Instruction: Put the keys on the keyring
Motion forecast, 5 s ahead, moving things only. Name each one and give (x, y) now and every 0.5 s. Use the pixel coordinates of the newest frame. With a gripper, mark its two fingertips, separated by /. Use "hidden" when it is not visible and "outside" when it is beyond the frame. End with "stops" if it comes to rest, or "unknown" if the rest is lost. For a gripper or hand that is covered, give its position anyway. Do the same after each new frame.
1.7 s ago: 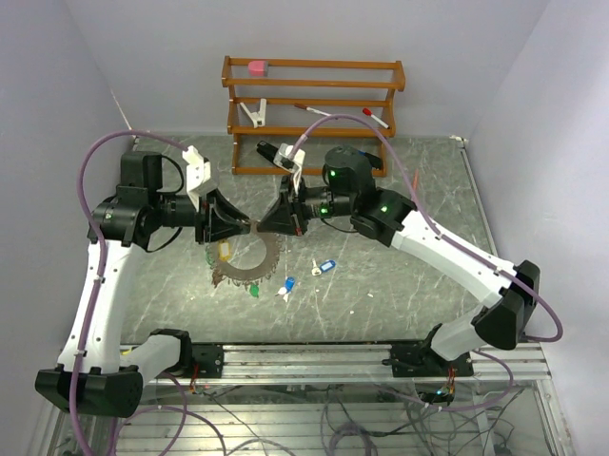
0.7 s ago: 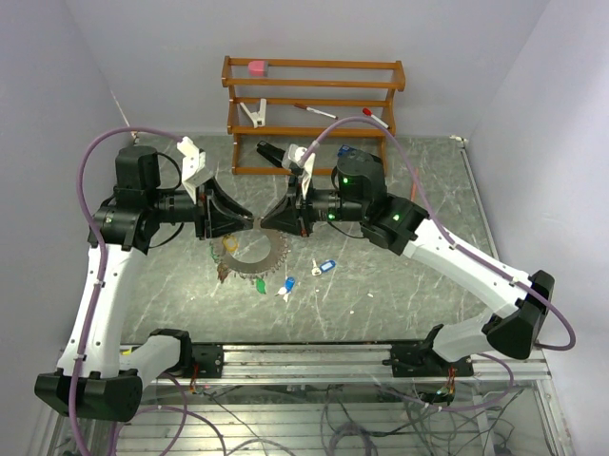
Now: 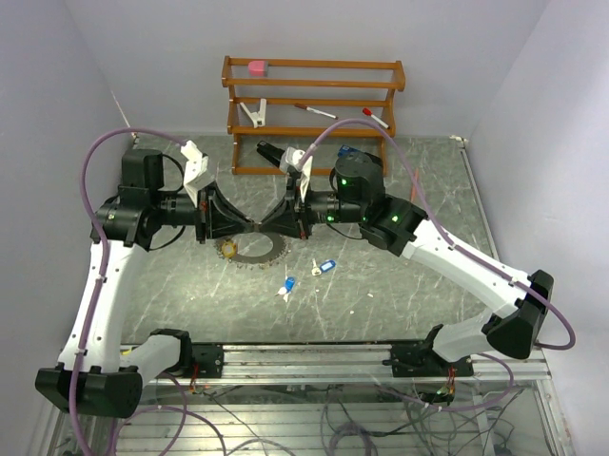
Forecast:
large metal keyring disc with tagged keys: (251, 244) (250, 241) (245, 243) (239, 248) (238, 247) (237, 246) (236, 246) (234, 244) (232, 241) stops
key with blue tag: (286, 286) (286, 286) (286, 286) (286, 286) (286, 286) (286, 286) (285, 287) hidden (264, 243) (257, 245) (248, 243)
robot's left gripper: (253, 226)/(253, 226) (253, 228)/(253, 228) (249, 236)/(249, 236) (245, 238)/(245, 238) (243, 236)/(243, 236) (242, 236)/(242, 236) (241, 236)/(241, 236) (241, 234)/(241, 234) (237, 231)/(237, 231) (236, 234)/(236, 234) (236, 237)/(236, 238)
robot's right gripper: (259, 226)/(260, 224) (258, 228)/(260, 221) (302, 207)/(310, 196) (316, 267)/(323, 264) (289, 282)/(295, 277) (287, 290)/(293, 285) (287, 291)/(288, 290) (286, 273)/(286, 272) (274, 236)/(274, 236) (258, 242)/(258, 242) (245, 232)/(246, 232)

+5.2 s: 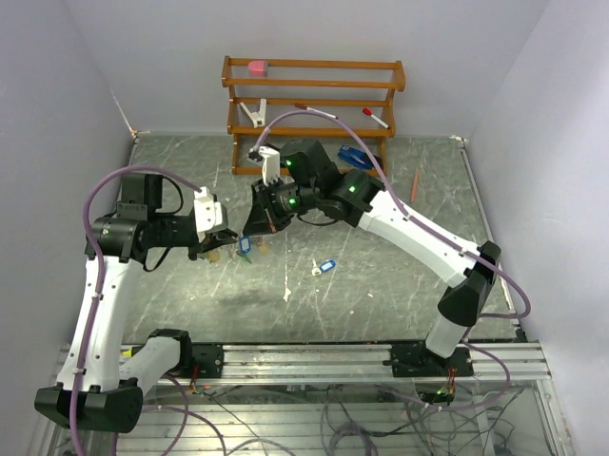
large metal keyring disc with tagged keys: (231, 238) (231, 238) (231, 238) (231, 237) (231, 237) (232, 236) (233, 235) (233, 232) (234, 227) (240, 221) (250, 214)
key with blue tag: (245, 242) (244, 244) (242, 242) (244, 240) (243, 242) (244, 243) (242, 241) (241, 238) (238, 232) (238, 222) (244, 215)
robot's left gripper: (236, 238)/(236, 238) (236, 235)/(236, 235) (236, 234)/(236, 234) (235, 234)/(236, 234) (235, 234)/(236, 234) (236, 233)/(236, 233) (236, 231)/(236, 232) (236, 230)/(236, 230) (237, 224)/(237, 225) (242, 215)/(242, 215) (249, 205)/(249, 205)
robot's right gripper: (244, 233)/(245, 233) (243, 236)/(243, 235) (243, 235)/(244, 235) (243, 232)/(244, 232) (243, 232)/(244, 232) (244, 236)/(244, 236) (242, 233)/(243, 233) (240, 232)/(241, 232) (233, 225)/(234, 225) (232, 214)/(232, 214) (234, 205)/(237, 205)

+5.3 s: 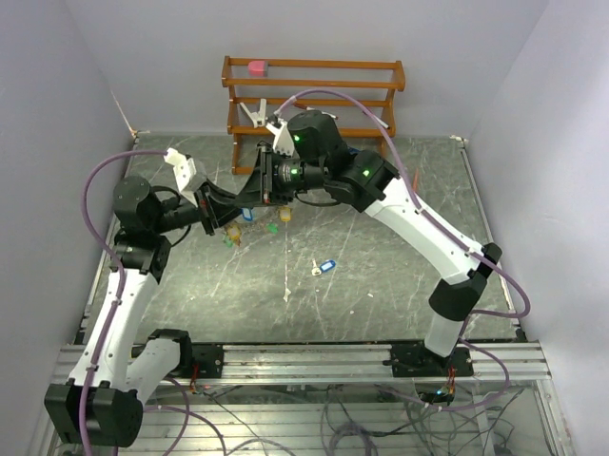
large metal keyring disc with tagged keys: (255, 210) (259, 204) (260, 199) (259, 198) (254, 201) (237, 205) (220, 207) (203, 208) (198, 209) (198, 210) (207, 218)
key with blue tag: (246, 212) (251, 206) (251, 207) (263, 240) (273, 288) (263, 309) (263, 309) (263, 309) (262, 306) (260, 300) (255, 263)
robot's left gripper: (252, 203)/(252, 203) (255, 197)/(255, 197) (254, 190)/(254, 190) (254, 190)/(254, 190) (254, 192)/(254, 192) (227, 196)/(227, 196) (199, 194)/(199, 194) (196, 199)/(196, 199) (195, 199)/(196, 199) (195, 200)/(195, 200) (203, 211)/(203, 211)
robot's right gripper: (235, 204)/(238, 204) (233, 199)/(241, 200) (229, 202)/(241, 205) (243, 196)/(253, 198) (251, 189)/(258, 190) (307, 255)/(312, 253) (274, 289)/(278, 286) (263, 303)/(270, 295) (266, 308)/(270, 303) (270, 303)/(270, 302) (257, 265)/(258, 264)

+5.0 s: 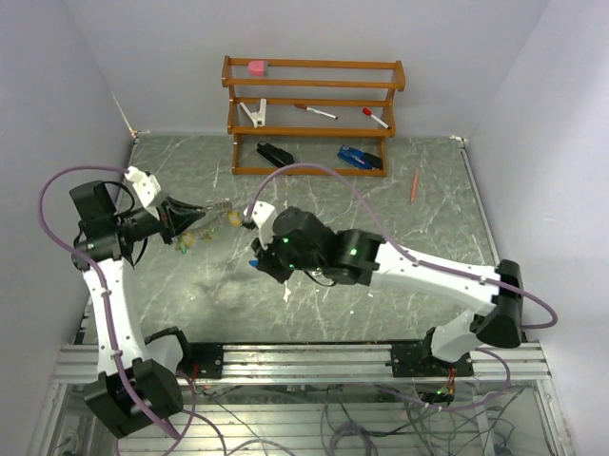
large metal keyring disc with tagged keys: (207, 218) (223, 238) (223, 236) (224, 236) (225, 235) (224, 233) (221, 231) (220, 221) (223, 202) (225, 183) (227, 185)
key with blue tag: (255, 264) (250, 244) (242, 250) (238, 245) (240, 245) (251, 271) (242, 311) (224, 330) stops
robot's left gripper: (203, 211)/(203, 211) (226, 231)/(226, 231) (228, 229)/(228, 230) (230, 235)/(230, 236) (230, 236)/(230, 236) (230, 227)/(230, 227) (230, 232)/(230, 232) (209, 210)/(210, 210) (214, 156)/(214, 156) (220, 166)/(220, 167) (222, 168)/(222, 168)
robot's right gripper: (258, 266)/(258, 265) (242, 235)/(242, 234) (237, 253)/(238, 253) (237, 242)/(237, 241) (236, 247)/(236, 246) (246, 238)/(246, 237) (246, 238)/(247, 237) (307, 256)/(320, 249) (303, 272)/(315, 266) (292, 277)/(304, 269) (288, 276)/(299, 268)

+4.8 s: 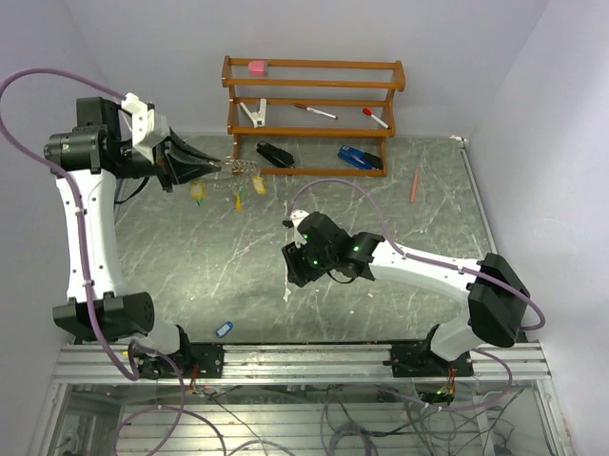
large metal keyring disc with tagged keys: (226, 173) (228, 201) (216, 218) (200, 198) (166, 194) (152, 193) (149, 193) (153, 194) (159, 196) (166, 197) (194, 216)
key with blue tag: (224, 330) (224, 330) (224, 330) (224, 330) hidden hidden hidden hidden hidden (237, 298) (247, 269)
robot's left gripper: (221, 165)/(221, 165) (224, 195)/(224, 195) (217, 206)/(217, 206) (203, 183)/(203, 184) (164, 181)/(165, 181) (145, 179)/(145, 179) (144, 179)/(144, 179) (143, 179)/(143, 179) (145, 179)/(145, 179) (156, 184)/(157, 184) (208, 219)/(208, 219)
robot's right gripper: (290, 278)/(301, 269) (283, 273)/(294, 264) (277, 282)/(289, 273) (260, 315)/(269, 304) (223, 331)/(233, 319) (211, 332)/(221, 320) (206, 334)/(215, 323) (210, 336)/(217, 326) (229, 321)/(229, 320) (236, 292)/(237, 291) (258, 245)/(258, 244)

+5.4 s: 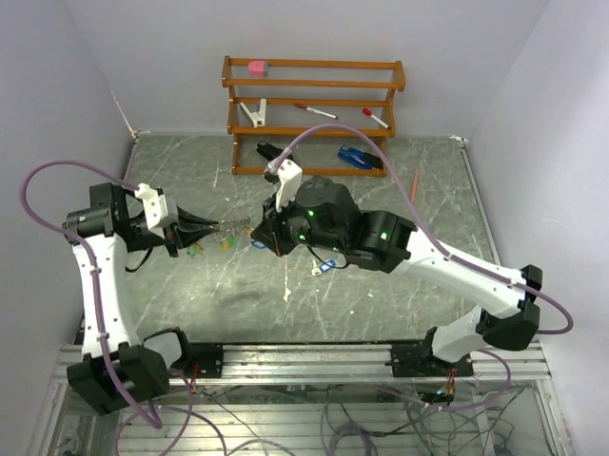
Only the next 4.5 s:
key with blue tag: (257, 242) (234, 245) (225, 241) (227, 240) (226, 241) (225, 241) (225, 240) (222, 239) stops
robot's right gripper: (252, 234)/(253, 233) (231, 231)/(231, 231) (224, 230)/(225, 230) (220, 227)/(221, 227) (218, 227)/(218, 227) (223, 228)/(224, 228) (222, 230)/(223, 230) (217, 227)/(217, 227) stops

